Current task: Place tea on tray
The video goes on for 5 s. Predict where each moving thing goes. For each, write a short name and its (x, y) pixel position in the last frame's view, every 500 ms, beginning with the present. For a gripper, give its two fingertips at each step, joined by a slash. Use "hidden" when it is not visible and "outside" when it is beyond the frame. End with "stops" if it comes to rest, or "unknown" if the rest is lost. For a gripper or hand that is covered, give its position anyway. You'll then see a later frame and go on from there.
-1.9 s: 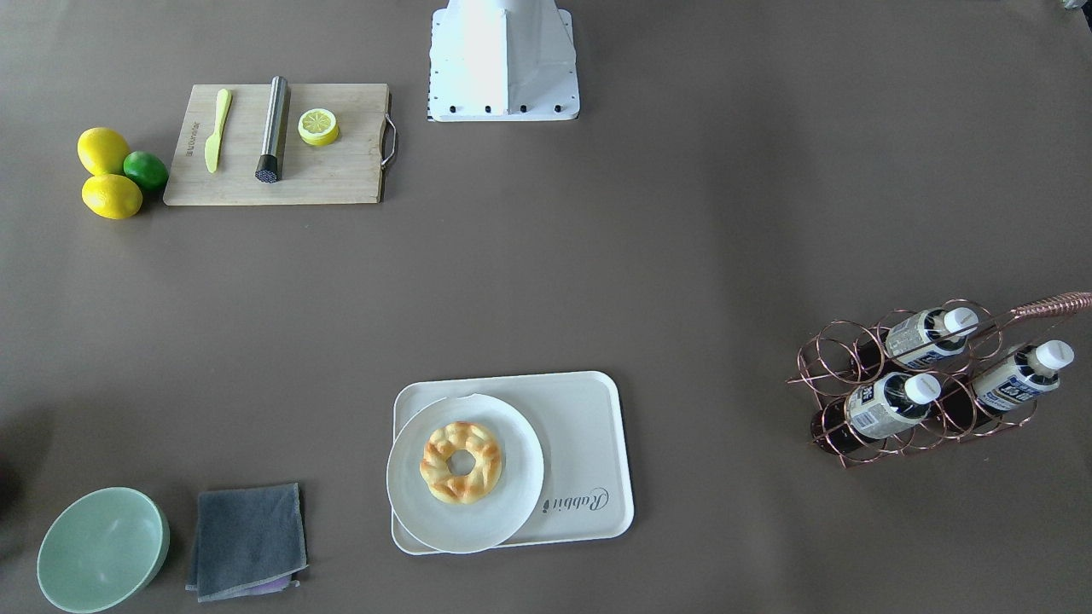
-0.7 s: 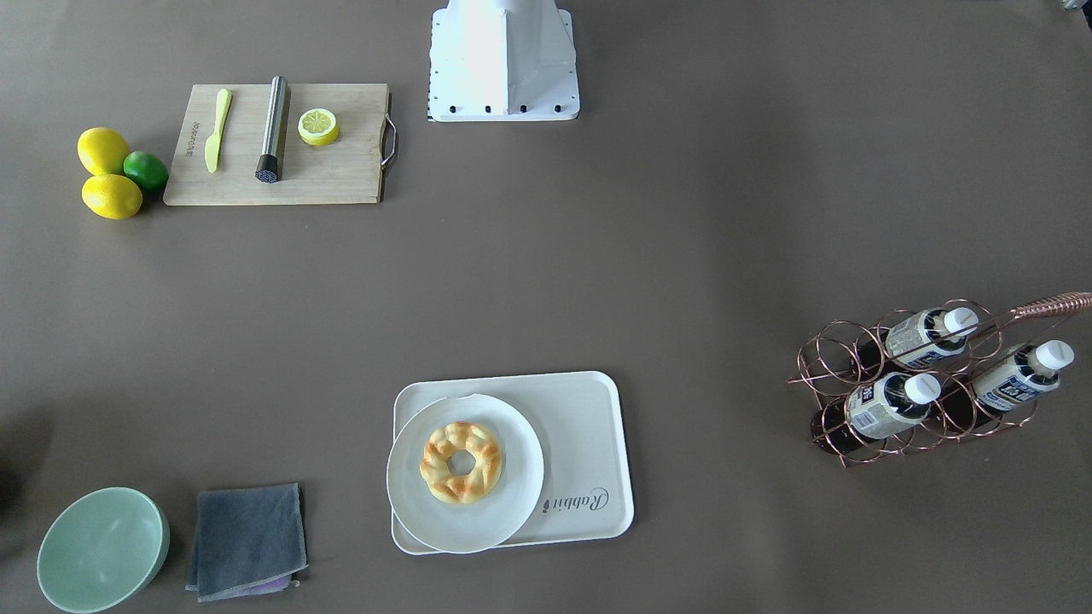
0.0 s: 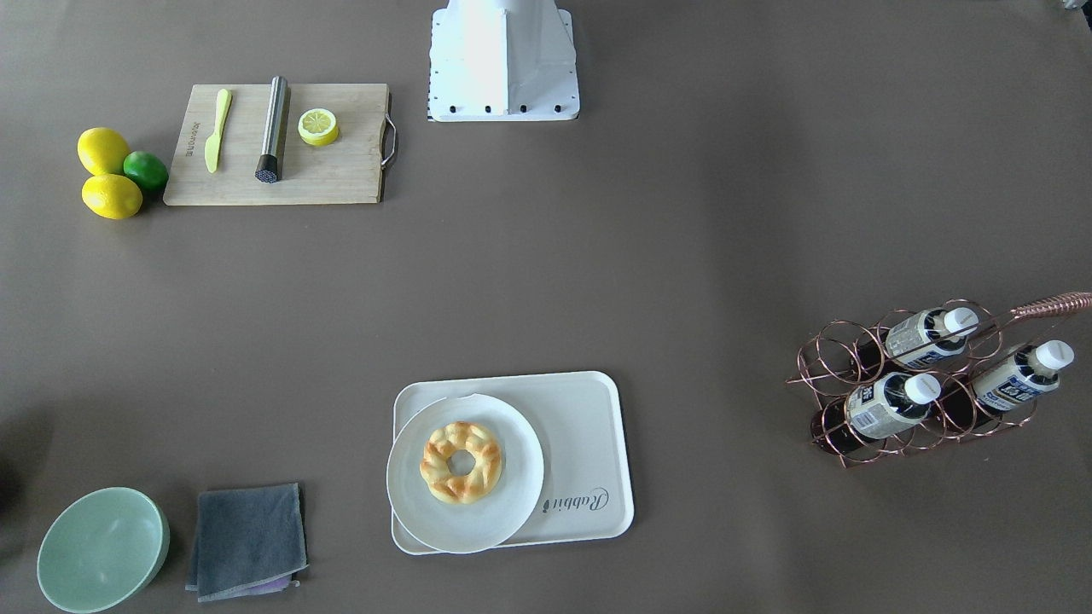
robot's left gripper: outside outside outside outside outside outside (1077, 230)/(1015, 236) (1000, 273)/(940, 280) (994, 301)/(936, 305) (987, 317)/(929, 320) (981, 329)/(930, 332)

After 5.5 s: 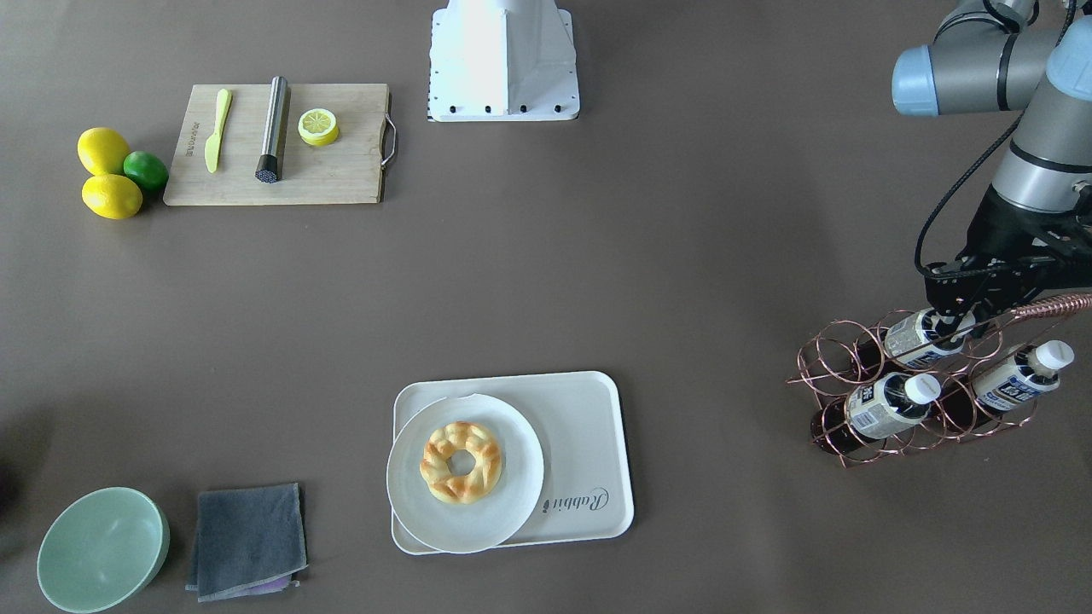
tea bottle with white cap: (913, 339) (937, 305) (960, 271) (912, 240) (787, 222) (658, 206) (516, 201) stops
robot's left gripper: (970, 332)/(945, 333) (988, 316)/(962, 318) (1039, 255)/(1010, 259) (997, 196)/(966, 199) (783, 179)/(754, 180) (597, 182)/(571, 183) (535, 178)/(511, 179) (530, 179)/(506, 180) (532, 179)/(508, 180) (534, 179)/(508, 181) (550, 169)/(492, 171)

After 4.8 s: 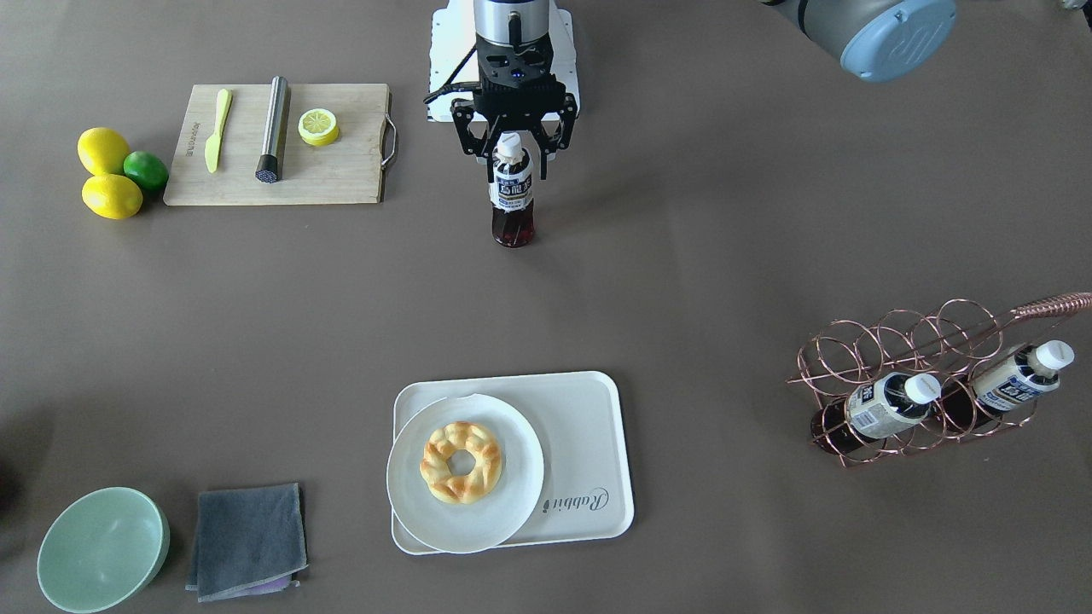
tea bottle with white cap: (512, 194) (512, 194) (512, 194) (512, 194) (512, 194) (512, 194) (513, 194) (513, 194) (517, 208) (522, 227) (547, 300)
robot's left gripper: (548, 172)/(493, 175) (595, 173)/(539, 174) (762, 206)/(701, 205) (898, 221)/(831, 214) (930, 228)/(862, 220) (930, 238)/(863, 229) (930, 239)/(862, 230) (930, 244)/(863, 235) (936, 247)/(869, 237) (1018, 214)/(951, 203) (1067, 200)/(995, 190)
robot's right gripper: outside outside (135, 179)/(57, 207) (401, 131)/(330, 155) (498, 130)/(432, 146) (536, 140)/(472, 152) (539, 153)/(493, 160) (530, 157)/(506, 160) (539, 153)/(514, 157) (548, 205)/(520, 208) (611, 325)/(581, 325)

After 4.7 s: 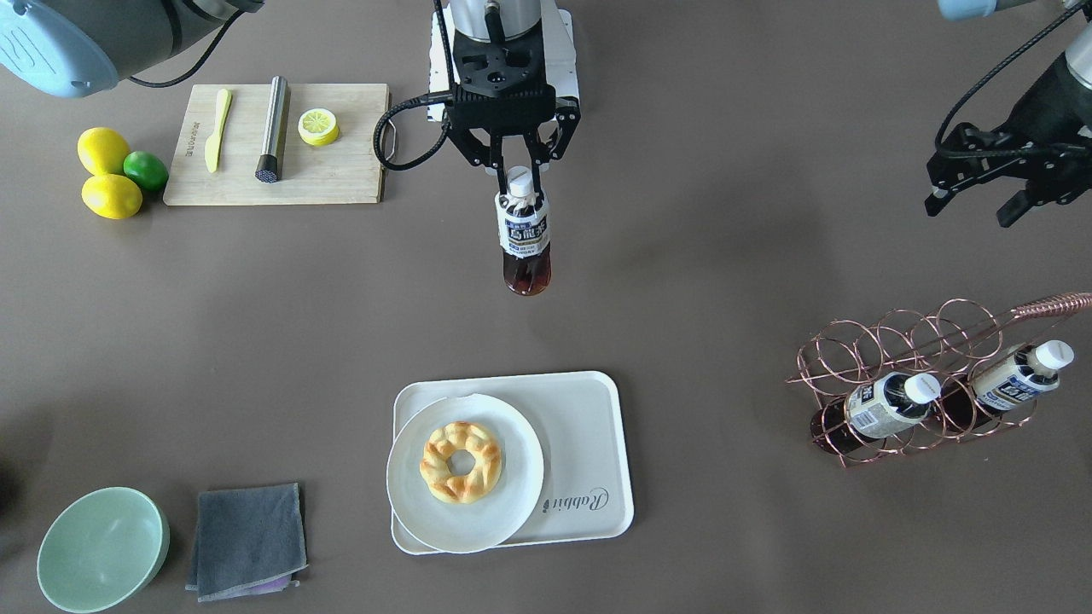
tea bottle with white cap: (524, 235) (563, 346) (585, 419) (581, 429) stops
robot's left gripper: (1053, 204)/(983, 194) (1070, 199)/(995, 188) (1070, 198)/(996, 188) (1071, 197)/(996, 186) (1072, 197)/(996, 186) (1072, 197)/(996, 186) (1086, 195)/(1009, 186) outside outside outside outside
robot's right gripper: (573, 250)/(544, 252) (621, 362)/(590, 362) (615, 406)/(585, 405) (613, 408)/(584, 407) (613, 408)/(582, 407) (638, 400)/(569, 400) (605, 357)/(519, 362) (378, 330)/(291, 346) (53, 279)/outside outside outside

